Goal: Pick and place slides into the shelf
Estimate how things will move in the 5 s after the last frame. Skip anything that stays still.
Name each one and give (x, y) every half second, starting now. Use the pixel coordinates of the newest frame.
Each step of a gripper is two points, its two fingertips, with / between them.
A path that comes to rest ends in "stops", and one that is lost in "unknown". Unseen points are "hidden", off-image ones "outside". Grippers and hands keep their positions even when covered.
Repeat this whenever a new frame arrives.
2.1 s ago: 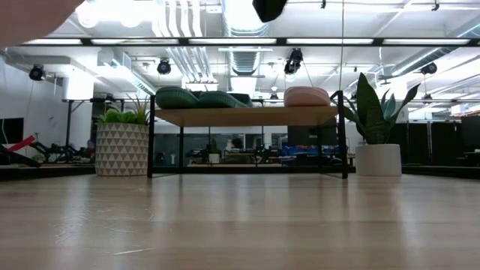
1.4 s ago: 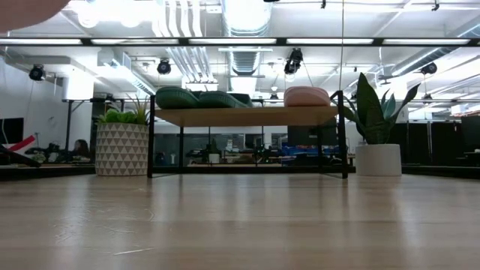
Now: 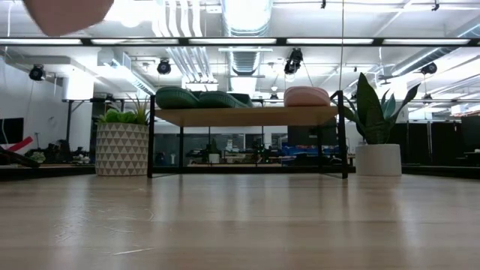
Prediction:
pink slide sandal: (66, 2) (72, 2) (92, 1) (123, 8) (156, 20) (197, 12) (224, 7) (227, 6) (231, 6) (239, 14) (247, 38)
robot's left gripper: outside outside outside outside outside outside outside outside outside outside (252, 12)/(252, 13)

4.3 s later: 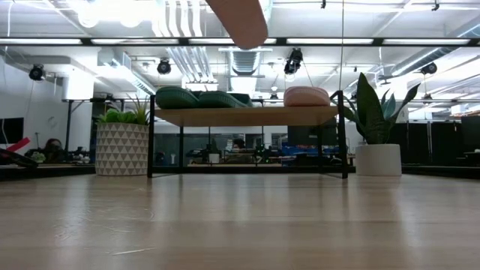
pink slide sandal: (236, 6) (244, 30) (252, 53) (259, 77) (261, 82) (262, 87) stops
robot's left gripper: outside outside (256, 36)/(256, 37) (259, 63)/(259, 64) (261, 71)/(261, 72) (263, 78)/(263, 82) (262, 87)/(261, 96) (257, 80)/(257, 95) (224, 32)/(225, 37) (182, 10)/(182, 3) (158, 2)/outside
robot's right gripper: outside outside outside outside outside outside outside outside outside (264, 5)/(266, 1) (253, 59)/(254, 52)

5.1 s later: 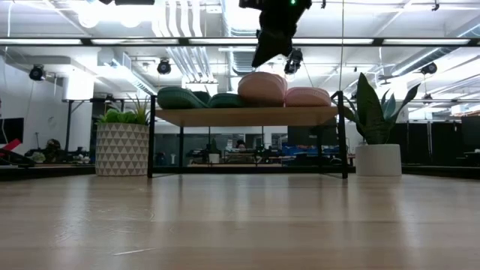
pink slide sandal: (263, 89) (263, 89) (263, 88) (267, 89) (272, 90) (273, 92) stops
pink slide sandal: (307, 97) (307, 97) (307, 97) (311, 98) (316, 98) stops
robot's left gripper: (156, 3)/outside (158, 6)/outside (161, 9)/(161, 1) (162, 11)/(162, 5) (163, 13)/(163, 7) (163, 14)/(163, 8) (164, 14)/(163, 9) (161, 14)/(155, 7) (137, 20)/(135, 17) (113, 31)/(112, 31) (108, 51)/(108, 51)
robot's right gripper: (253, 63)/(254, 57) (259, 78)/(259, 71) (260, 84)/(260, 78) (268, 83)/(268, 82) (272, 86)/(272, 86) (273, 84)/(271, 76) (267, 70)/(265, 60) (265, 26)/(269, 23) (276, 19)/(279, 19) (287, 28)/(292, 29) (294, 25)/(294, 30)

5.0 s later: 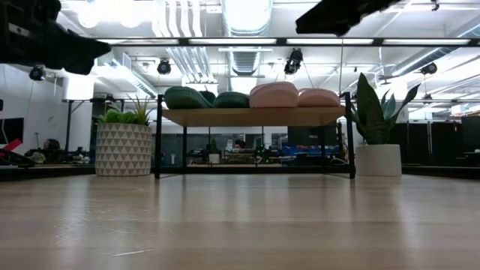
robot's left gripper: (108, 51)/(108, 51) (111, 62)/(111, 62) (112, 66)/(112, 66) (114, 67)/(114, 67) (114, 69)/(114, 69) (114, 70)/(114, 70) (113, 81)/(113, 81) stops
robot's right gripper: (294, 25)/(294, 30) (330, 21)/(325, 31) (350, 74)/(347, 76) (359, 77)/(359, 77) (393, 56)/(393, 56) (384, 70)/(384, 70) stops

